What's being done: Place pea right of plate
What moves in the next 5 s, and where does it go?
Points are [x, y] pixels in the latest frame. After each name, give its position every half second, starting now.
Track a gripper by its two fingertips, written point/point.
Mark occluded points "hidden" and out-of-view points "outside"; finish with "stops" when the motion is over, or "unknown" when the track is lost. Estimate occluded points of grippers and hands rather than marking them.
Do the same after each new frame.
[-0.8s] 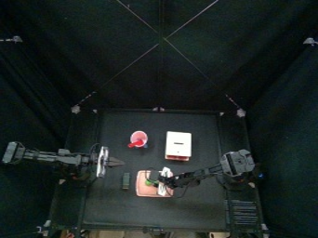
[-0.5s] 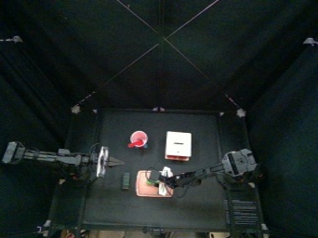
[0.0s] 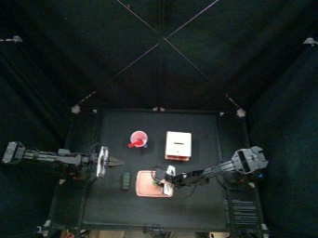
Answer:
green toy pea pod: [158, 184] [172, 187] [183, 189] [185, 189] [187, 189] [187, 189] [184, 191] [185, 194] [187, 197] [187, 193] [186, 191]
robot's right gripper: [155, 185]/[157, 177] [166, 193]/[167, 184] [179, 191]/[181, 183] [180, 188]/[182, 180] [184, 191]/[186, 184] [186, 192]/[189, 184] [184, 194]/[188, 185] [183, 198]/[186, 188] [179, 203]/[181, 192] [181, 201]/[183, 195] [185, 201]/[186, 196]

